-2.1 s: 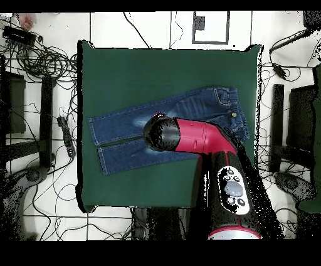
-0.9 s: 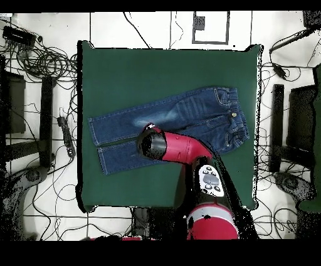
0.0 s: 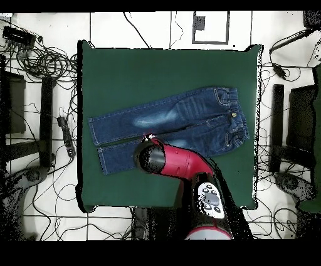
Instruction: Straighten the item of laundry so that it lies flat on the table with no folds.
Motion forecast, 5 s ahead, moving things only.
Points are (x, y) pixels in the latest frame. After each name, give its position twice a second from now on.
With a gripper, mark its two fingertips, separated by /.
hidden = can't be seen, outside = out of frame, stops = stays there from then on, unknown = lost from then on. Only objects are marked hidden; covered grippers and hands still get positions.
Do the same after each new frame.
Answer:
gripper: (160, 143)/(160, 143) (159, 146)/(159, 146) (159, 151)/(159, 151) (158, 151)/(158, 151) (158, 152)/(158, 152) (155, 154)/(155, 154) (156, 154)/(156, 154) (156, 154)/(156, 154) (155, 156)/(155, 156) (152, 162)/(152, 162) (148, 152)/(148, 152)

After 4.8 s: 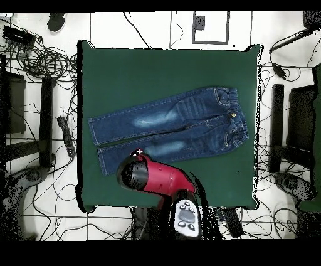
gripper: (150, 159)/(150, 159) (148, 144)/(148, 144) (150, 124)/(150, 124) (151, 114)/(151, 114) (156, 114)/(156, 114) (164, 118)/(164, 118) (170, 118)/(170, 118) (170, 116)/(170, 116) (157, 111)/(157, 111) (150, 113)/(150, 113) (156, 118)/(156, 118)

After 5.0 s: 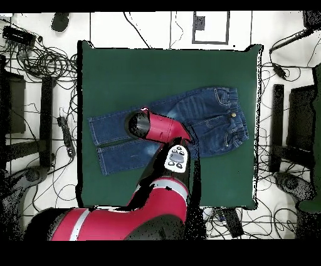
gripper: (156, 118)/(156, 118) (156, 118)/(156, 118) (148, 116)/(148, 116) (141, 115)/(141, 115) (141, 116)/(141, 116) (141, 116)/(141, 116) (132, 117)/(132, 117) (123, 124)/(123, 124) (125, 126)/(125, 126) (130, 127)/(130, 127) (130, 130)/(130, 130)

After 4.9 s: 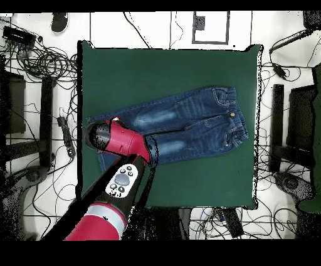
gripper: (130, 129)/(130, 129) (131, 132)/(131, 132) (130, 131)/(130, 131) (130, 130)/(130, 130) (130, 131)/(130, 131) (119, 131)/(119, 131) (110, 133)/(110, 133) (133, 125)/(133, 125) (165, 118)/(165, 118) (193, 108)/(193, 108) (207, 99)/(207, 99)

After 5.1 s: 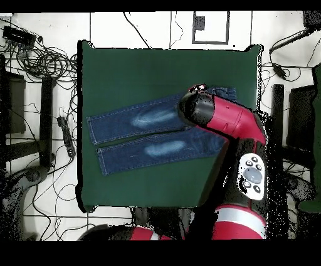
gripper: (208, 97)/(208, 97) (203, 95)/(203, 95) (200, 94)/(200, 94) (203, 97)/(203, 97) (199, 97)/(199, 97) (199, 96)/(199, 96) (202, 92)/(202, 92) (208, 88)/(208, 88) (211, 83)/(211, 83) (220, 75)/(220, 75) (220, 78)/(220, 78)

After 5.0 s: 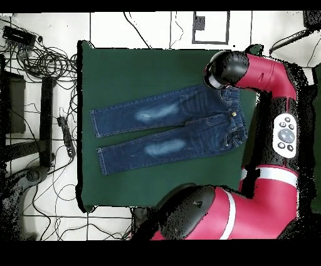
gripper: (220, 78)/(220, 78) (214, 85)/(214, 85) (213, 87)/(213, 87) (210, 91)/(210, 91) (208, 93)/(208, 93) (209, 90)/(209, 90) (213, 86)/(213, 86) (217, 79)/(217, 79) (219, 79)/(219, 79) (225, 73)/(225, 73) (235, 81)/(235, 81)

